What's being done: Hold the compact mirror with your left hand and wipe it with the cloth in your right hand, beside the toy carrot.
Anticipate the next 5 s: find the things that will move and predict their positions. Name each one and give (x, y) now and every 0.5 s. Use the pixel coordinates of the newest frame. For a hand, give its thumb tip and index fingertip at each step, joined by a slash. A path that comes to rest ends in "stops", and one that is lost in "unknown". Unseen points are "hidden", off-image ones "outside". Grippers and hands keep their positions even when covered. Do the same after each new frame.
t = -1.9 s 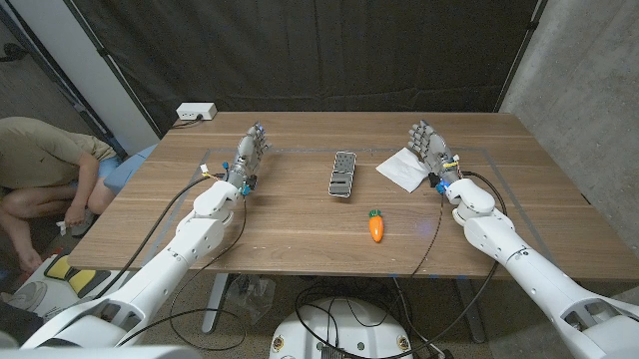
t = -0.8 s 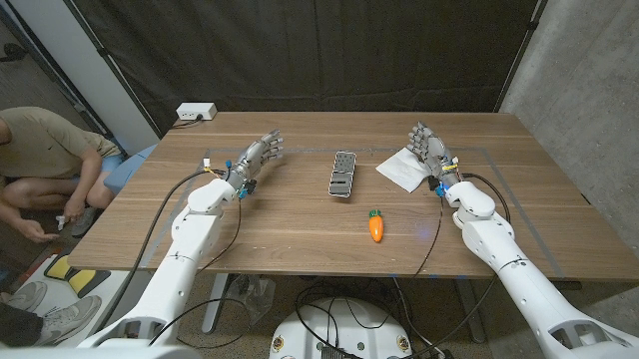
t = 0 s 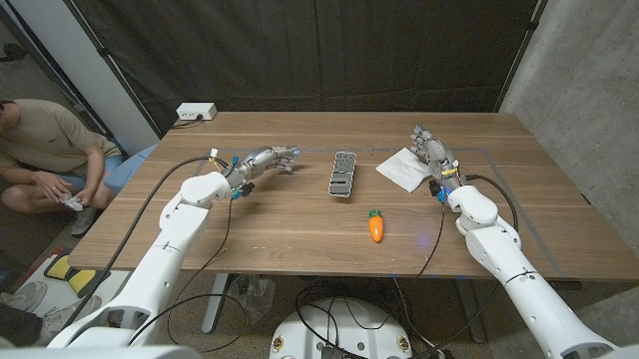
left robot hand: (292, 170)/(298, 149) (300, 182)/(306, 158) (306, 172)/(315, 167) (313, 163)/(325, 176) (314, 160)/(324, 179) (315, 163)/(320, 183) (318, 169)/(321, 191) (324, 172)/(327, 193) (332, 175)/(334, 197) (337, 181)/(338, 198) (342, 188)/(340, 196)
right robot hand: (411, 150)/(415, 130) (413, 152)/(416, 132) (415, 154)/(418, 135) (416, 156)/(419, 137) (416, 156)/(419, 138) (417, 156)/(420, 138) (419, 157)/(422, 139) (420, 158)/(424, 141) (424, 160)/(428, 145) (428, 161)/(431, 147) (430, 163)/(433, 149)

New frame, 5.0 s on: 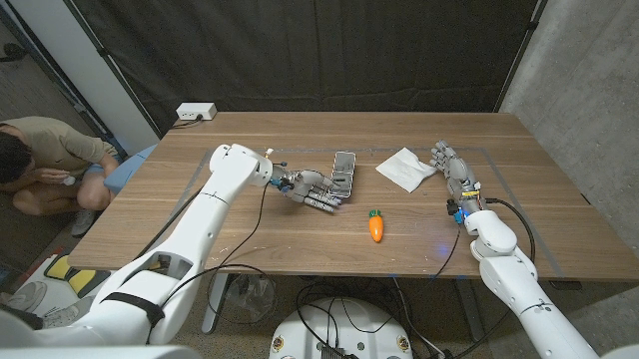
folding compact mirror: (342, 175) (345, 171) (347, 167) (350, 161) (350, 155) (346, 149) (344, 146) stops
left robot hand: (342, 188)/(340, 196) (342, 183)/(342, 191) (342, 178)/(343, 186) (344, 171)/(345, 179) (343, 165)/(346, 172) (341, 160)/(342, 166) (339, 157)/(340, 163) stops
right robot hand: (430, 163)/(433, 149) (430, 161)/(432, 148) (429, 160)/(431, 147) (428, 160)/(430, 147) (426, 158)/(423, 143) (410, 150)/(413, 139) (399, 154)/(407, 143) (391, 161)/(401, 148) (387, 170)/(399, 153) (394, 179)/(402, 161) (402, 178)/(403, 165)

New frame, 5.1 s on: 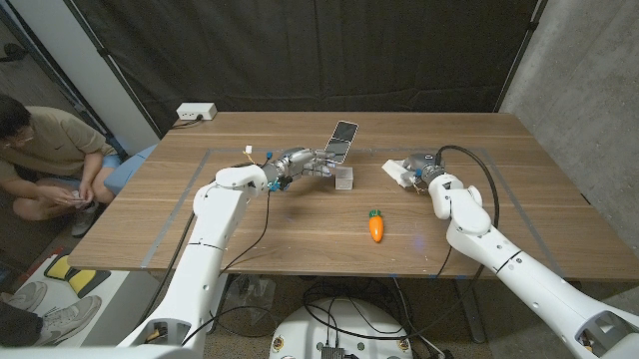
folding compact mirror: (340, 142) (340, 143) (343, 148) (346, 155) (351, 156) (358, 154) (361, 152) (361, 152) (359, 153) stops
white cloth: (403, 171) (400, 172) (399, 155) (397, 144) (393, 136) (388, 136) (382, 139) (373, 143) (365, 146) stops
left robot hand: (334, 154)/(336, 160) (334, 154)/(336, 161) (336, 159)/(337, 166) (336, 164)/(337, 171) (340, 164)/(340, 172) (345, 161)/(345, 169) stops
right robot hand: (403, 177)/(403, 166) (401, 177)/(401, 169) (402, 161)/(402, 154) (401, 150)/(402, 144) (397, 144)/(398, 137) (392, 144)/(393, 136) (387, 146)/(387, 138) (378, 149)/(378, 141) (368, 153)/(369, 145) (363, 156)/(364, 148) (364, 158)/(365, 150)

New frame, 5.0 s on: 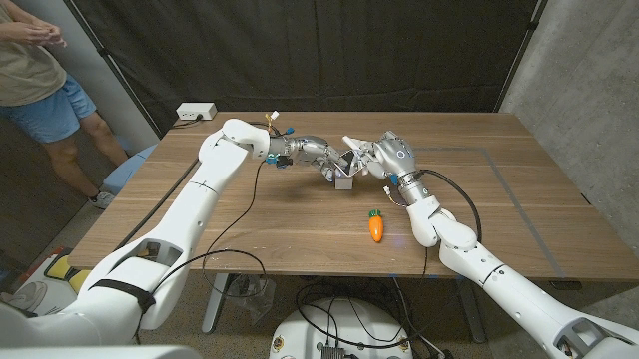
folding compact mirror: (357, 157) (358, 158) (358, 154) (357, 151) (355, 149) (354, 145) (351, 144) (349, 148) (346, 155) (339, 163) (339, 172)
white cloth: (362, 151) (370, 147) (370, 145) (363, 143) (363, 140) (378, 128) (392, 124) (402, 129) (411, 135) (413, 142) (413, 145)
left robot hand: (346, 164)/(345, 172) (345, 165)/(345, 173) (345, 161)/(345, 169) (345, 157)/(344, 166) (344, 154)/(343, 163) (343, 152)/(343, 161) (341, 151)/(341, 160) (340, 155)/(340, 164) (338, 162)/(338, 169) (332, 169)/(334, 176) (332, 177)/(334, 183)
right robot hand: (364, 158)/(365, 150) (371, 153)/(372, 145) (371, 151)/(372, 143) (366, 151)/(367, 142) (367, 147)/(368, 139) (381, 135)/(383, 126) (395, 132)/(397, 123) (405, 136)/(407, 127) (414, 141)/(415, 133) (415, 148)/(416, 140) (415, 150)/(416, 143)

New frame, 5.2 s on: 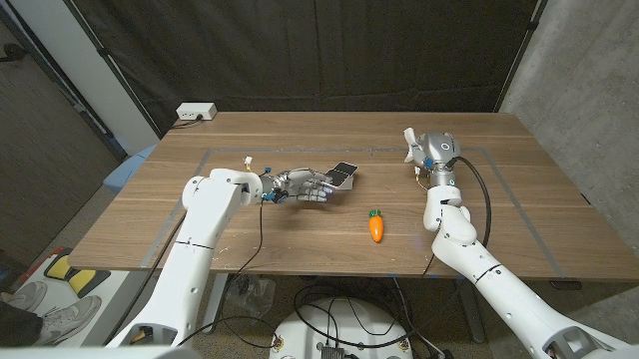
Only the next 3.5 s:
left robot hand: (332, 179)/(334, 186) (330, 181)/(333, 189) (331, 181)/(333, 190) (335, 173)/(334, 188) (338, 162)/(336, 182) (340, 160)/(340, 175) (331, 145)/(332, 165) (320, 131)/(322, 154)

